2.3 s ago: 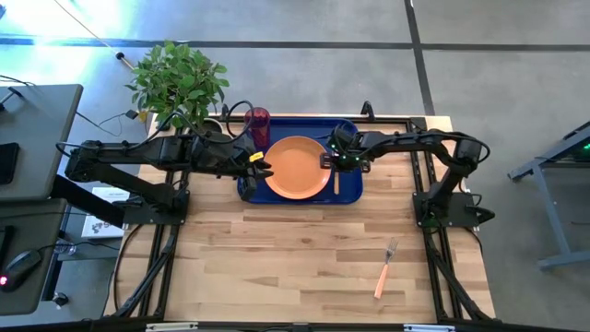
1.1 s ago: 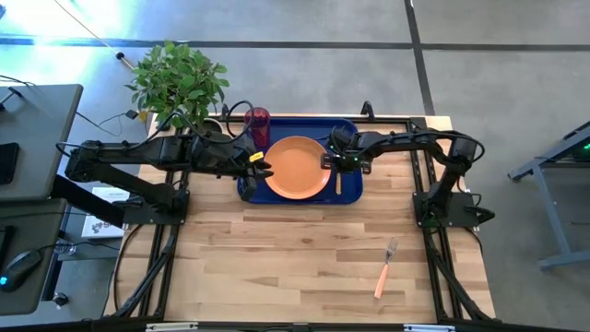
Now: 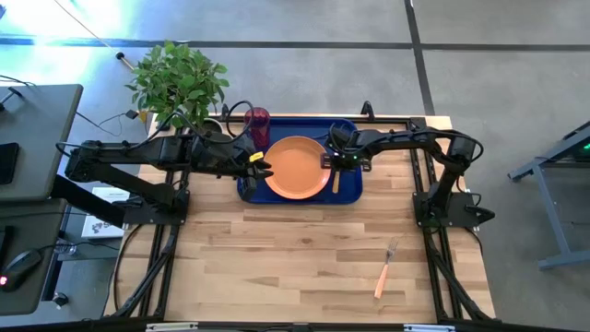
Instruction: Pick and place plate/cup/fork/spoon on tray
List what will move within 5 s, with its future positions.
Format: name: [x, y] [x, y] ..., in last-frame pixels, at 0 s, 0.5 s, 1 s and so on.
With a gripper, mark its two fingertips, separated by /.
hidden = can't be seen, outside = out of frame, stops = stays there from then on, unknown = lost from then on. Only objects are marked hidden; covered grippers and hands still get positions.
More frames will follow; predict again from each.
robot's right gripper: [335, 170]/[341, 171] [337, 173]/[342, 173] [337, 167]/[342, 167] [337, 168]/[342, 168] [344, 205]/[349, 204] [361, 238]/[367, 238] [381, 254]/[387, 254] [383, 262]/[392, 261] [383, 267]/[392, 267] [381, 270]/[390, 269] [381, 272]/[390, 272]

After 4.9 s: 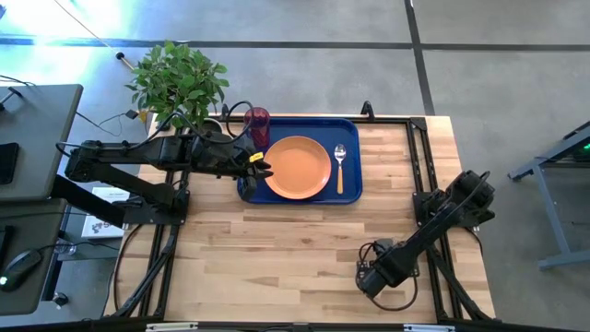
fork with orange handle: hidden hidden hidden hidden [385, 268] [373, 248] [357, 223] [347, 190] [348, 165] stops
robot's left gripper: [271, 167]/[273, 173] [271, 167]/[273, 173] [271, 167]/[273, 173] [271, 167]/[273, 173] [271, 167]/[273, 173] [271, 167]/[273, 173] [271, 167]/[273, 173] [271, 167]/[273, 173] [271, 165]/[272, 171] [270, 156]/[272, 161] [270, 155]/[272, 161]
robot's right gripper: [381, 272]/[390, 272] [381, 272]/[390, 272] [381, 274]/[390, 273] [381, 274]/[389, 273] [383, 274]/[385, 274] [370, 266]/[371, 266] [354, 237]/[355, 237] [347, 202]/[348, 201] [347, 168]/[348, 168] stops

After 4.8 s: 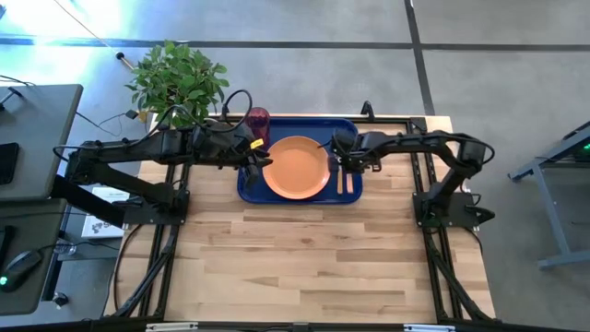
robot's left gripper: [270, 155]/[272, 161] [270, 155]/[272, 161] [270, 155]/[272, 161] [270, 155]/[272, 161] [270, 155]/[272, 161] [270, 155]/[272, 161] [270, 156]/[272, 161] [268, 166]/[269, 172] [265, 177]/[266, 183] [243, 183]/[243, 189] [234, 191]/[233, 197]
robot's right gripper: [348, 171]/[349, 171] [346, 172]/[348, 172] [347, 172]/[349, 172] [349, 171]/[352, 171] [349, 171]/[353, 170] [348, 170]/[352, 169] [346, 168]/[350, 168] [331, 166]/[335, 165] [322, 157]/[325, 154] [337, 136]/[339, 134] [341, 141]/[343, 138]

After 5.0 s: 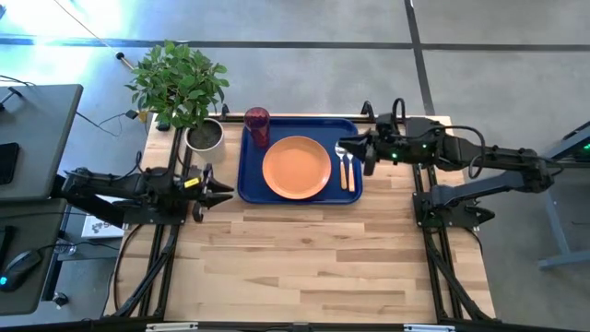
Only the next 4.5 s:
robot's right gripper: [341, 141]/[343, 138] [363, 143]/[363, 139] [378, 157]/[379, 153] [367, 173]/[368, 170] [363, 182]/[364, 179] [363, 186]/[364, 182] stops

